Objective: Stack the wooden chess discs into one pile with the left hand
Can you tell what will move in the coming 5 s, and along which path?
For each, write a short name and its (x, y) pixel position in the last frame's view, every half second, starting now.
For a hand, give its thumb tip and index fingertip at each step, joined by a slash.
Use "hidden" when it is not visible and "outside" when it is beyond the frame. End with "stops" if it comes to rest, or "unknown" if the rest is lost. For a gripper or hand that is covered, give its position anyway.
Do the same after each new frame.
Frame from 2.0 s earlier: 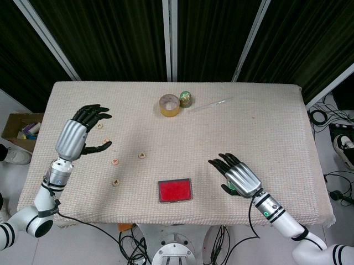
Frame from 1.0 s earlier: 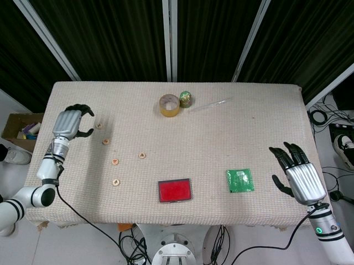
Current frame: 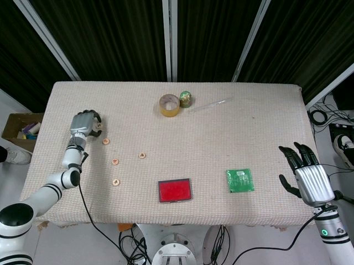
wooden chess disc with dark character: (100, 126) (99, 124) (108, 131) (104, 140) (105, 141) (105, 140) (105, 141) (105, 141) (105, 141) (105, 141) hidden
left robot hand: (101, 131)/(100, 122) (100, 128)/(100, 121) (107, 135)/(109, 128) (104, 143)/(106, 136) (105, 144)/(106, 137) (105, 144)/(106, 137) (105, 144)/(106, 137) (106, 145)/(107, 136) (105, 144)/(106, 135) (111, 153)/(113, 143) (116, 164)/(120, 155)

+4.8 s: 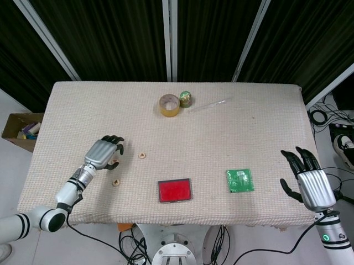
wooden chess disc with red character: (115, 162) (115, 162) (115, 155) (113, 147) (104, 137) stops
left robot hand: (118, 163)/(122, 154) (114, 165)/(118, 157) (114, 158)/(117, 150) (112, 150)/(114, 143) (103, 141)/(104, 133) (104, 142)/(105, 135) (103, 143)/(105, 136) (103, 143)/(105, 136) (103, 144)/(105, 134) (113, 149)/(117, 137) (132, 157)/(137, 147)

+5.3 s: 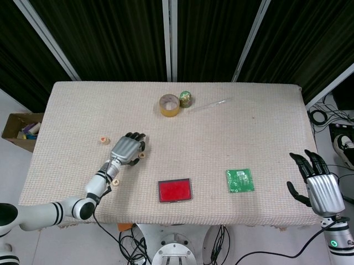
wooden chess disc with dark character: (142, 156) (142, 156) (129, 147) (108, 137) (103, 139) stops
left robot hand: (138, 159)/(143, 151) (141, 159)/(144, 152) (129, 150)/(131, 143) (107, 140)/(109, 133) (103, 142)/(104, 135) (103, 142)/(104, 135) (103, 142)/(104, 135) (103, 142)/(104, 135) (102, 142)/(103, 135) (103, 143)/(104, 135) (106, 144)/(108, 136)

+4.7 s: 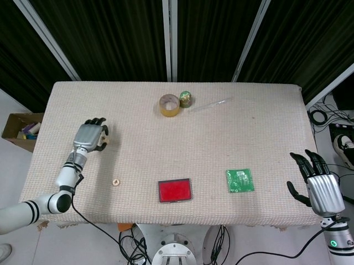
wooden chess disc with dark character: (116, 182) (116, 182) (116, 182) (116, 182) (116, 182) (116, 182) (115, 181) (108, 163) (103, 143) (102, 138) (102, 139)
left robot hand: (106, 143)/(107, 135) (107, 145)/(108, 137) (107, 146)/(108, 138) (105, 163)/(107, 153) (106, 181)/(110, 171) (113, 186)/(117, 177) (115, 186)/(118, 178) (108, 167)/(111, 159) (104, 147)/(105, 139) (103, 142)/(104, 135) (102, 142)/(104, 135)

